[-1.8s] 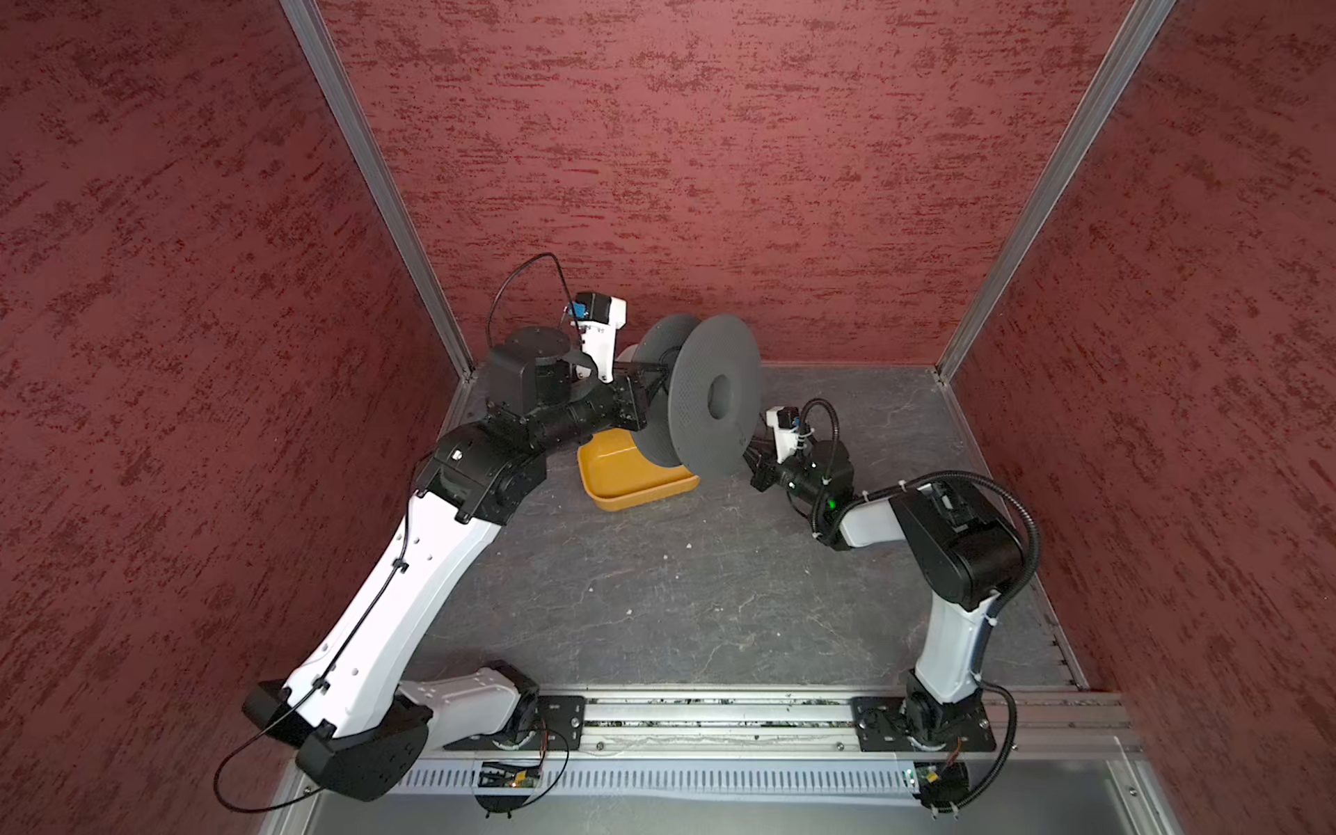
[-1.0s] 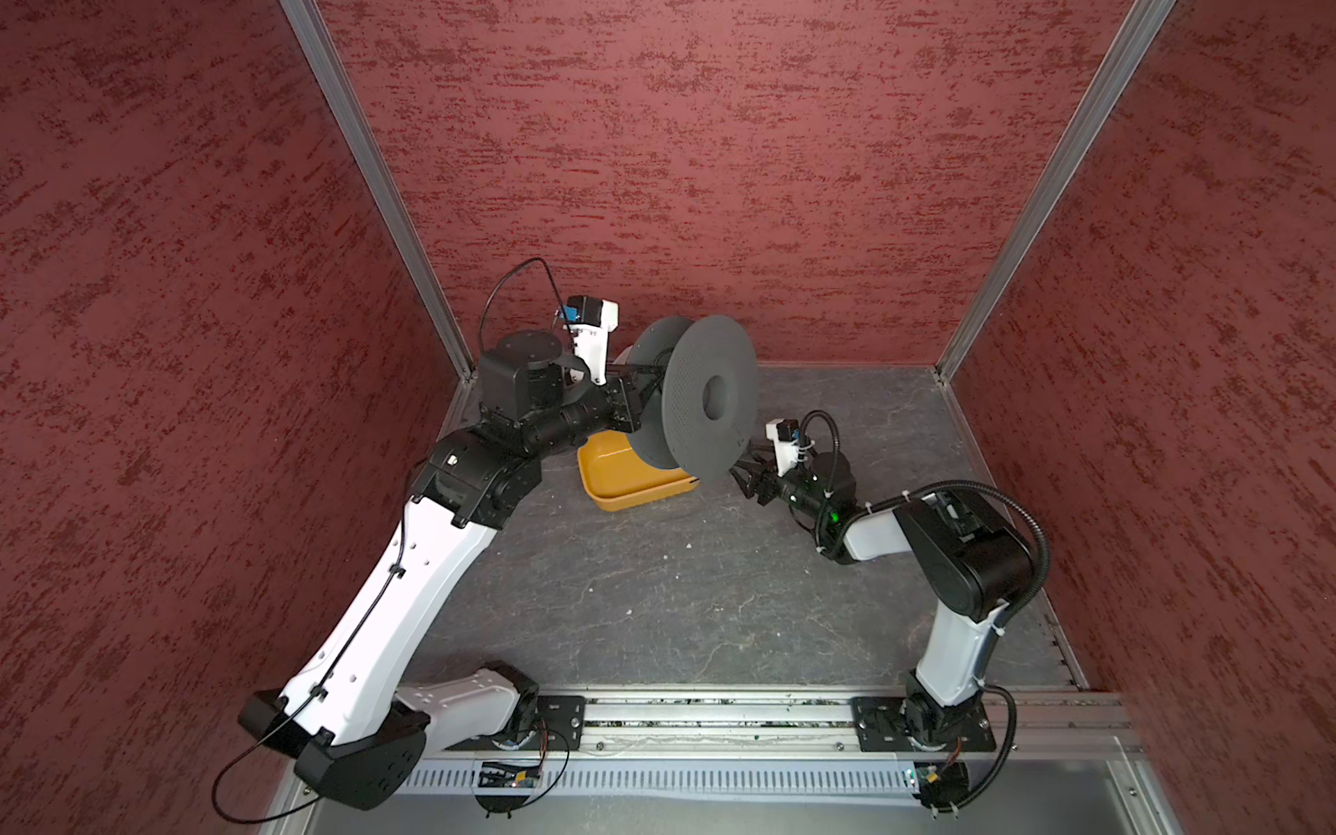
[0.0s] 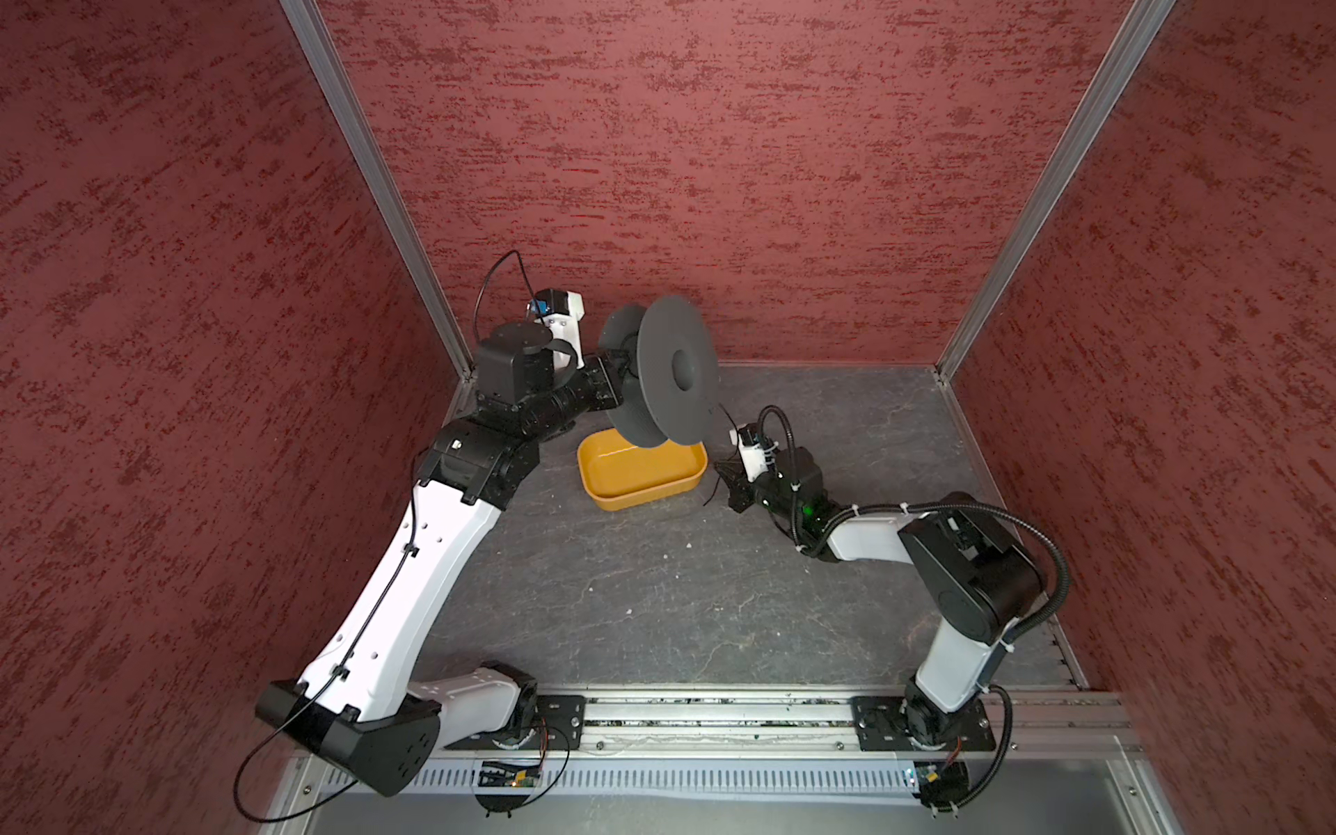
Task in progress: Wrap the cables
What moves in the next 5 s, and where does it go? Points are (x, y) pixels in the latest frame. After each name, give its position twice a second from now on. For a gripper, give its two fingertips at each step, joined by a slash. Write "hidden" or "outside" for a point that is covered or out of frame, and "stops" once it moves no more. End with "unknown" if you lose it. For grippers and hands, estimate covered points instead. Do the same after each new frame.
grey cable spool: (660, 372) (661, 393) (663, 414) (674, 434) (693, 448) (706, 453) (712, 439) (716, 418) (717, 408) stops
thin black cable: (687, 405) (679, 414) (672, 424) (678, 431) (698, 438) (716, 440) (722, 434) (725, 423) (728, 417) stops
robot's left gripper: (625, 357)/(628, 357) (603, 357)/(606, 356) (630, 376)/(633, 376) (658, 411)/(661, 412) (680, 421)/(682, 422) (687, 425)/(689, 426) (688, 409)/(690, 410) (682, 391)/(684, 390) stops
robot's right gripper: (714, 465)/(716, 464) (692, 494)/(694, 492) (679, 460)/(681, 458) (710, 402)/(712, 400) (744, 388)/(746, 386) (753, 411)/(756, 408) (751, 412)/(753, 410) (750, 422)/(751, 421) (757, 406)/(759, 406) (758, 405)/(764, 406) (765, 397)/(779, 400)

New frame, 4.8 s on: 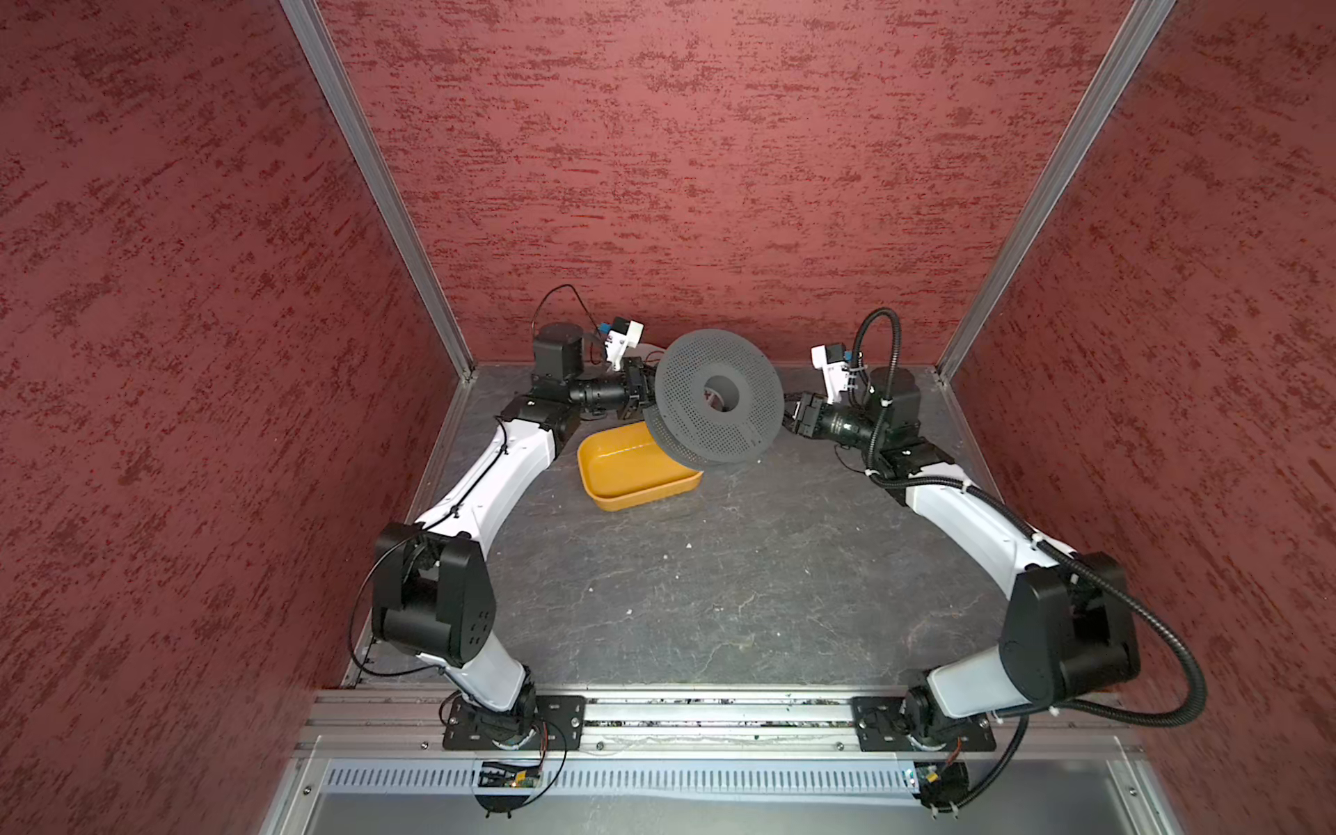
grey cable spool: (714, 401) (713, 397) (712, 393) (712, 390) (713, 386) (721, 386) (732, 390) (742, 395) (728, 392) (691, 379) (679, 374)
thin black cable: (726, 411) (729, 410) (731, 410) (732, 409) (731, 409) hidden hidden hidden hidden (741, 378) (727, 390)
robot's left gripper: (683, 385)/(684, 384) (683, 381)/(683, 380) (682, 382)/(683, 381) (681, 379)/(682, 378) (678, 374)/(679, 372) (687, 382)/(687, 380) (700, 384)/(700, 382) (707, 387)/(708, 385) (691, 380)/(691, 378) (659, 376)/(659, 374) (648, 377)/(649, 374)
robot's right gripper: (762, 399)/(773, 401) (773, 393)/(788, 396) (777, 411)/(805, 415) (776, 439)/(805, 442) (765, 444)/(794, 441) (750, 436)/(777, 429) (743, 419)/(767, 414) (727, 409)/(745, 404) (737, 420)/(738, 420) (793, 397)/(795, 397) (773, 430)/(775, 429)

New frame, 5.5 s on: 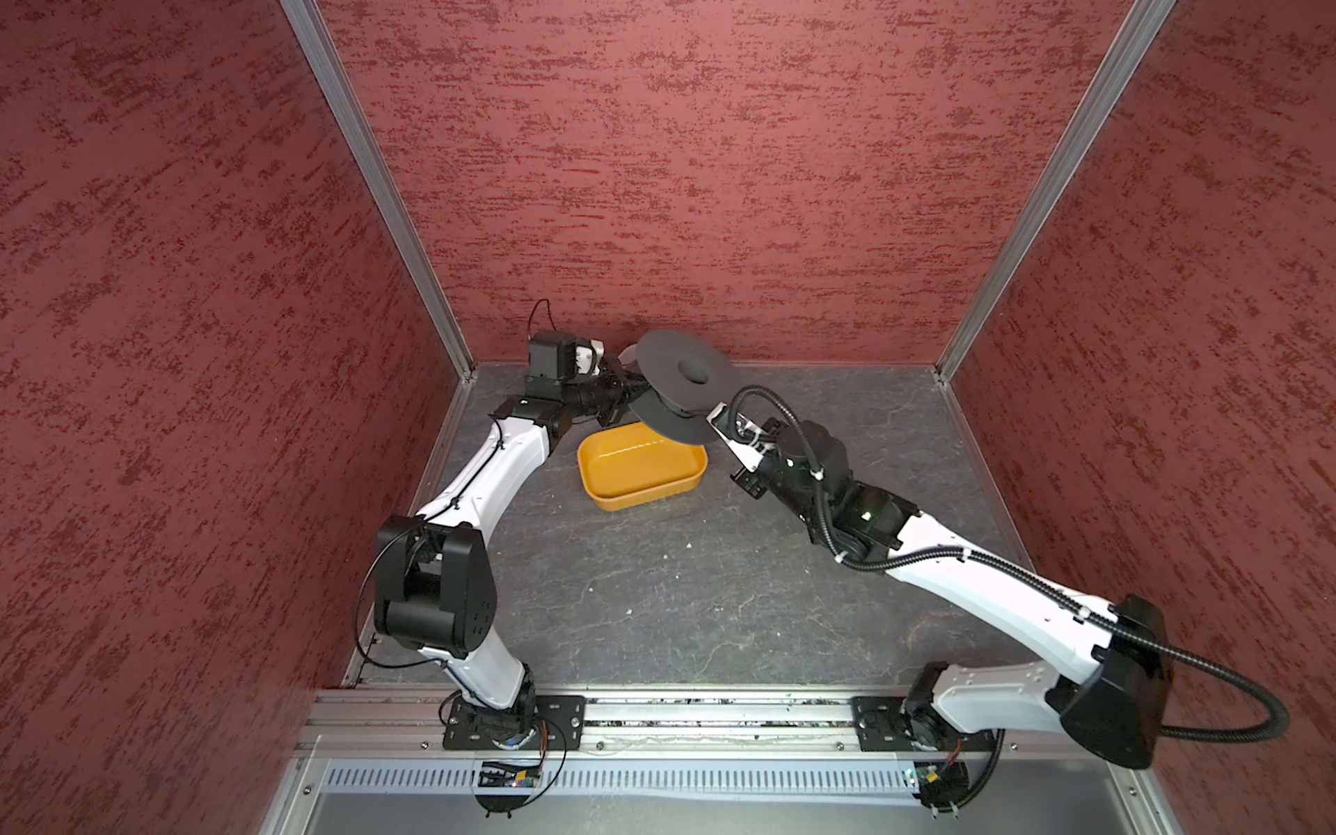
grey cable spool: (681, 386) (683, 430) (694, 439) (699, 433) (701, 420) (701, 399) stops
thin black cable: (697, 411) hidden hidden hidden hidden hidden (760, 451) (767, 442) (756, 444) stops
robot's left gripper: (653, 385)/(654, 383) (655, 412)/(657, 411) (670, 430)/(672, 430) (678, 425)/(680, 424) (675, 396)/(676, 396) (674, 381)/(675, 380) (673, 375)/(674, 374) (670, 374)/(670, 373) (668, 377)/(668, 375) (668, 385)/(669, 383) (675, 386)/(675, 385)
robot's right gripper: (731, 431)/(732, 429) (691, 410)/(692, 408) (705, 377)/(707, 375) (736, 392)/(738, 391) (745, 406)/(746, 405) (746, 421)/(748, 420) (748, 410)/(753, 410) (748, 415)/(760, 415) (755, 448)/(772, 446) (772, 467)/(799, 458) (767, 461)/(793, 441)

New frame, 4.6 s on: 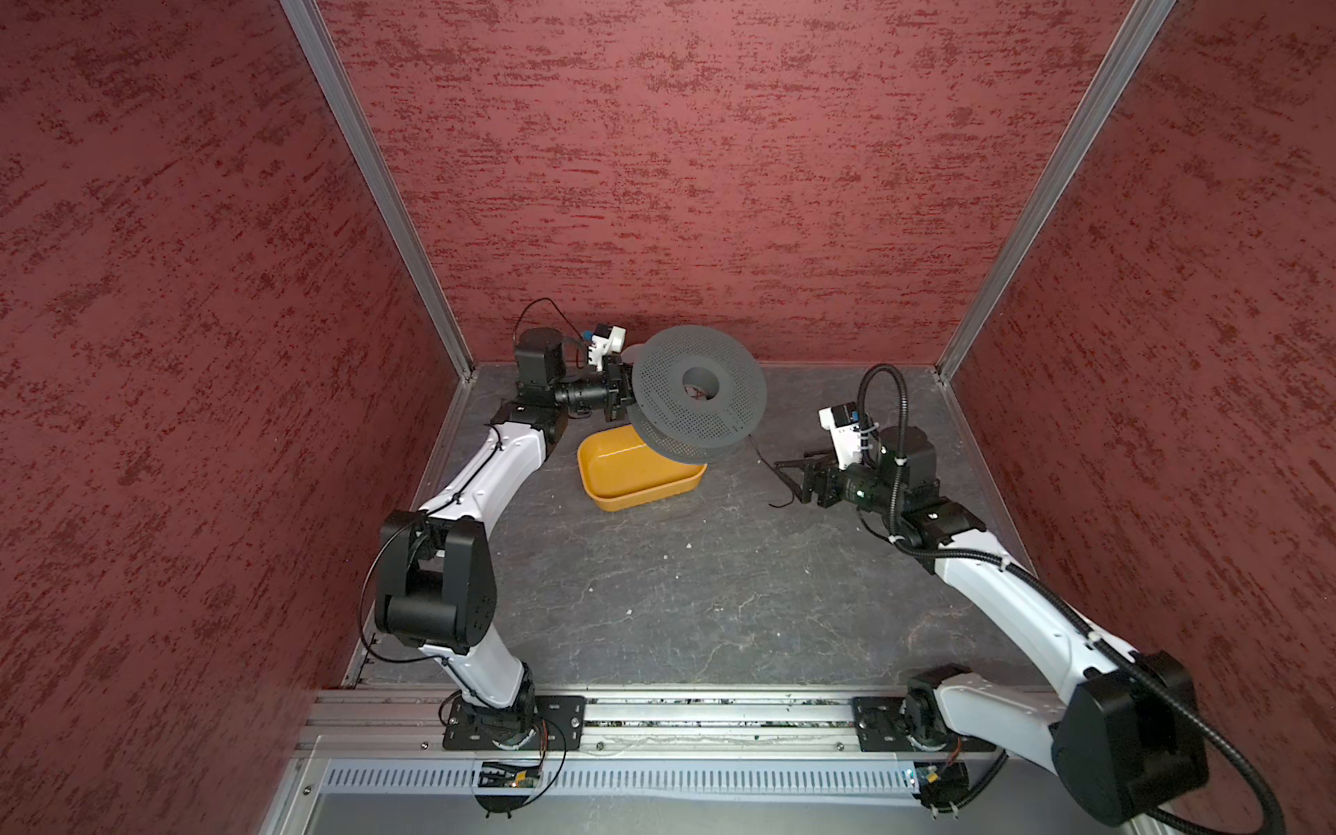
grey cable spool: (695, 395) (696, 395) (697, 394) (697, 393) (695, 389) (697, 383) (697, 399) (701, 432) (725, 461) (738, 460) (742, 457)
thin black cable: (754, 443) (757, 434) (761, 427) (764, 422) (764, 414) (724, 417) hidden hidden hidden hidden hidden
robot's left gripper: (669, 384)/(669, 382) (676, 387)/(677, 386) (669, 384)/(669, 382) (668, 380)/(668, 378) (665, 377)/(665, 375) (669, 373)/(669, 371) (669, 390)/(670, 388) (672, 409)/(674, 408) (702, 435)/(704, 435) (718, 435)/(719, 435) (725, 431)/(727, 431)
robot's right gripper: (774, 466)/(803, 455) (766, 459)/(788, 441) (763, 477)/(782, 463) (759, 481)/(772, 474) (768, 476)/(769, 476) (737, 473)/(738, 472) (703, 492)/(705, 490) (699, 458)/(700, 456) (717, 408)/(719, 407) (768, 398)/(770, 397) (806, 407)/(808, 407)

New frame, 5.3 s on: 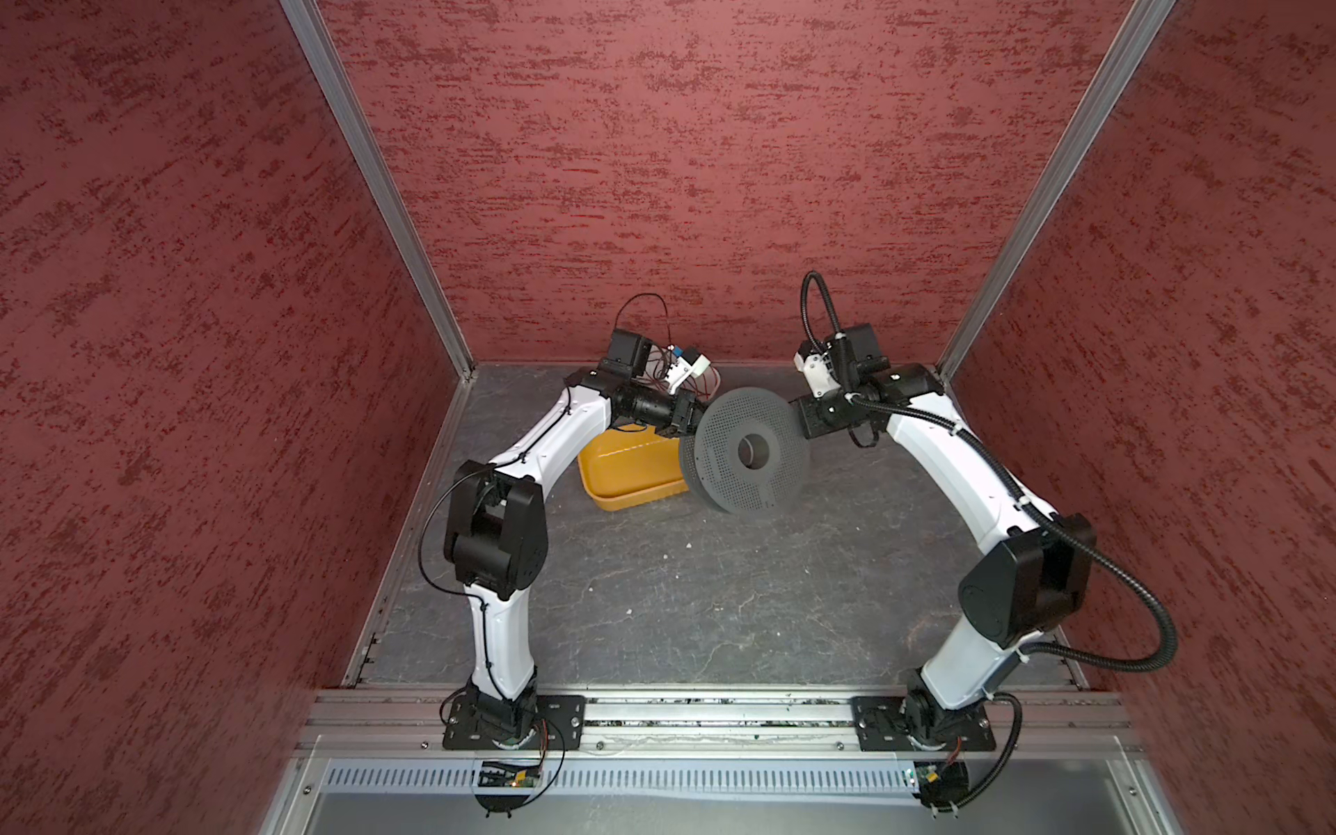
grey cable spool: (743, 451) (751, 427) (762, 434) (770, 444) (777, 454) (774, 484) (772, 528) (768, 538) (775, 518) (802, 482) (802, 482)
yellow plastic tray: (641, 466) (641, 466) (641, 465) (644, 464) (642, 466) (635, 466) (633, 455) (623, 452) stops
robot's left gripper: (723, 428)/(724, 427) (731, 412)/(731, 411) (741, 418)/(742, 417) (754, 434)/(754, 432) (750, 438)/(751, 436) (745, 471)/(747, 469) (745, 513)/(747, 512) (733, 531)/(744, 524) (724, 510)/(740, 500) (725, 495)/(741, 487) (741, 527)/(755, 520)
robot's right gripper: (805, 418)/(807, 418) (802, 434)/(803, 434) (805, 445)/(807, 446) (815, 462)/(816, 463) (814, 469)/(815, 470) (813, 490)/(814, 491) (815, 538)/(816, 539) (812, 551)/(813, 551) (811, 542)/(812, 543) (810, 525)/(811, 526) (810, 521)/(810, 523)

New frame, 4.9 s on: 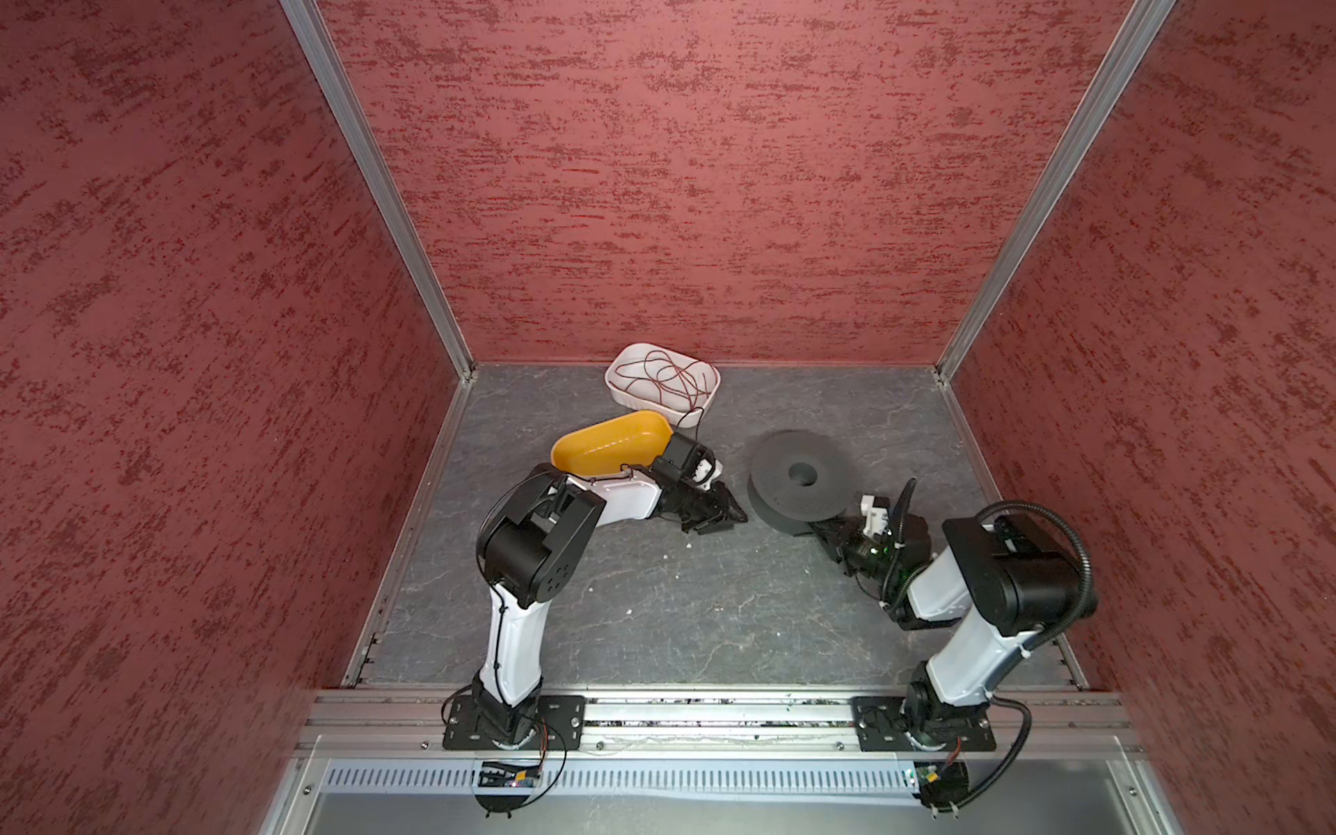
robot's left gripper: (734, 527)/(747, 521) (768, 525)/(776, 521) (777, 532)/(785, 527) (782, 540)/(790, 535) (786, 533)/(790, 530) (788, 534)/(793, 530) (792, 533)/(793, 532) (790, 533)/(791, 532) (784, 512)/(785, 511) (778, 501)/(779, 500) (782, 491)/(783, 491)
robot's right gripper: (809, 522)/(810, 523) (807, 526)/(807, 528) (805, 524)/(805, 526) (802, 525)/(802, 526) (802, 525)/(802, 526) (802, 524)/(803, 525) (803, 524)/(803, 525) (806, 520)/(807, 528) (820, 513)/(825, 523) (840, 530)/(844, 534) (842, 536)/(845, 540)

